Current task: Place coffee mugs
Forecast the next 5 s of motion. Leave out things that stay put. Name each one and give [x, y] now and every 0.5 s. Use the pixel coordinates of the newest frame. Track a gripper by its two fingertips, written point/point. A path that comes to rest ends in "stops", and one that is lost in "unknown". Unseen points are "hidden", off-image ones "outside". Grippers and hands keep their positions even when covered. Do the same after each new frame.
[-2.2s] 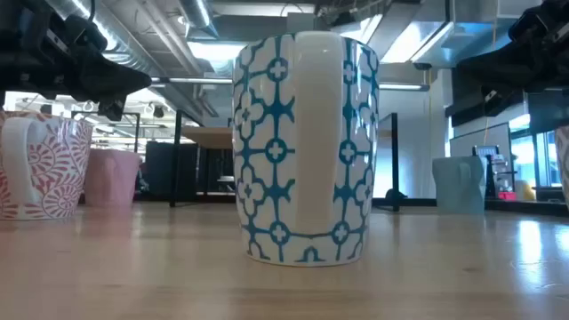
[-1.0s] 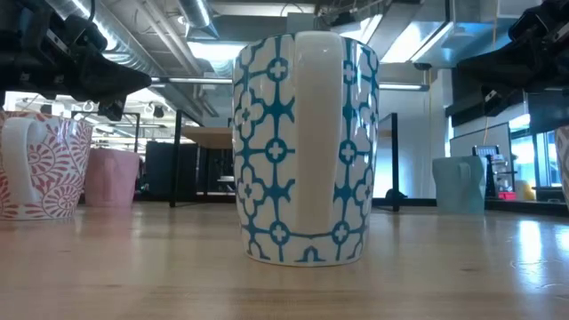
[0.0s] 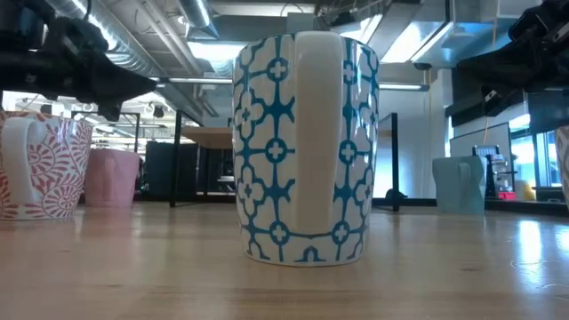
robot's left gripper: [157, 86]/[156, 85] [151, 31]/[151, 29] outside outside outside outside [349, 16]/outside [336, 97]/[355, 77] [311, 152]/[332, 142] [305, 164]/[326, 158] [313, 168]/[333, 162]

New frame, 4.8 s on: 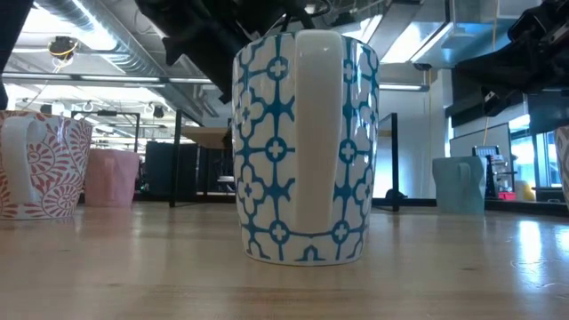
yellow patterned mug: hidden hidden hidden hidden hidden [274, 19] [232, 38] [228, 72] [230, 93] [227, 107] [226, 112]
robot's left gripper: [309, 159]/[329, 153] [315, 166]/[336, 161] [324, 163]/[326, 162] [337, 149]/[339, 149] [336, 31]/[338, 29] outside [237, 7]/[238, 6] [232, 47]/[232, 46] [234, 75]/[234, 74] [233, 87]/[233, 87] [230, 96]/[230, 95]
robot's right gripper: [458, 71]/[457, 72] [457, 71]/[457, 72] [457, 71]/[457, 72] [457, 71]/[457, 72] [458, 71]/[457, 71] [451, 53]/[451, 53] [447, 62]/[447, 62] [447, 65]/[447, 65] [447, 68]/[447, 69] [447, 70]/[447, 70] [447, 74]/[447, 74]

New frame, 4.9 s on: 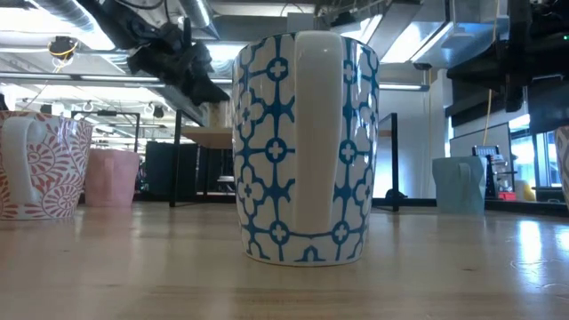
robot's left gripper: [230, 96]/[230, 96] [229, 98]/[228, 97] [227, 102]/[227, 101] [226, 105]/[226, 103] [216, 98]/[217, 95] [206, 80]/[207, 77] [210, 62]/[211, 56] [225, 28]/[222, 11] outside outside outside
robot's right gripper: [447, 74]/[447, 74] [447, 74]/[447, 74] [447, 74]/[447, 74] [447, 74]/[447, 74] [447, 73]/[447, 73] [447, 74]/[447, 74] [447, 72]/[447, 73] [447, 70]/[447, 70] [450, 65]/[450, 65] [458, 58]/[457, 58] [460, 60]/[460, 61]

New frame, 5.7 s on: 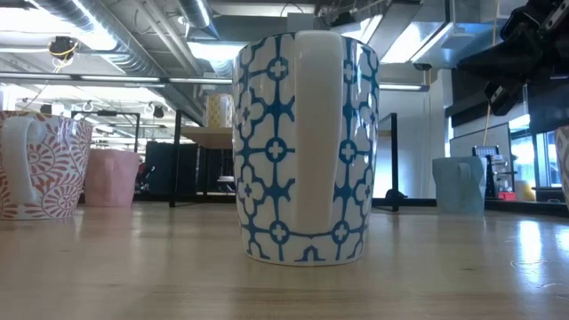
blue and white patterned mug: [306, 147] [306, 147] [306, 147] [312, 158] [312, 156] [304, 121] [295, 60] [284, 72] [284, 96] [284, 102] [283, 104]
robot's left gripper: outside [264, 90]/outside [309, 104]/[340, 50] [347, 129]/[387, 98] [368, 122]/[375, 117] outside outside [302, 47]/[302, 46] [303, 75]/[303, 75] [303, 83]/[304, 83] [301, 88]/[302, 87]
robot's right gripper: [461, 67]/[460, 67] [461, 67]/[460, 68] [465, 67]/[465, 67] [465, 67]/[465, 67] [465, 67]/[465, 68] [464, 67]/[464, 68] [450, 66]/[450, 67] [447, 75]/[447, 75] stops

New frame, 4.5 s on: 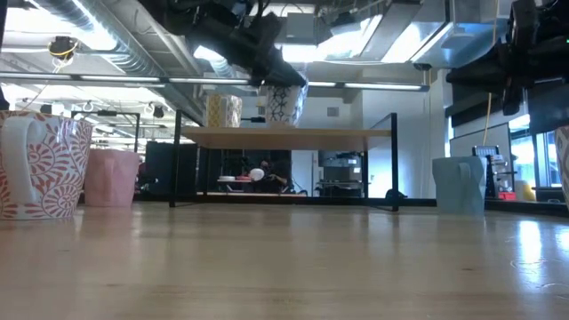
blue and white patterned mug: [284, 102] [283, 104] [283, 105] [283, 105] [283, 105] [283, 105] [283, 105] [283, 105] [279, 104] [270, 102] [263, 102]
robot's left gripper: [303, 83]/[304, 83] [301, 88]/[302, 87] [294, 95]/[297, 92] [279, 67]/[282, 62] [246, 16]/[249, 8] outside outside stops
robot's right gripper: [447, 78]/[447, 79] [447, 78]/[447, 79] [447, 80]/[447, 81] [441, 62]/[441, 79] [389, 49]/[392, 61] [323, 87]/[326, 96] [291, 91]/[294, 98] [284, 86]/[287, 95] [277, 89]/[278, 91] [273, 86]/[273, 86] [251, 89]/[251, 89]

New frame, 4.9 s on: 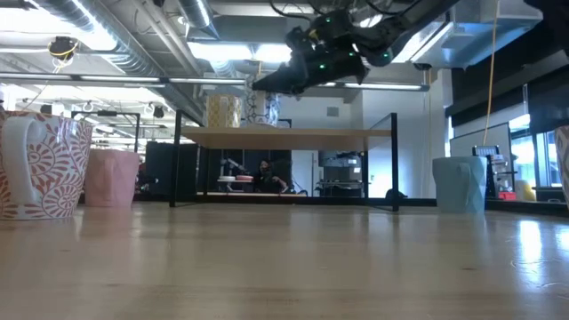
blue and white patterned mug: [262, 100] [265, 108] [264, 109] [260, 113] stops
robot's left gripper: outside outside outside outside outside outside outside outside outside [215, 21]/[219, 10] [216, 21]/[219, 11]
robot's right gripper: [253, 87]/[253, 87] [258, 102]/[258, 102] [254, 101]/[254, 101] [251, 107]/[251, 107] [250, 109]/[251, 109] [251, 111]/[253, 112] [260, 108]/[262, 110] [278, 99]/[280, 101] [333, 63]/[333, 70] [393, 78]/[396, 85] [451, 118]/[463, 124]

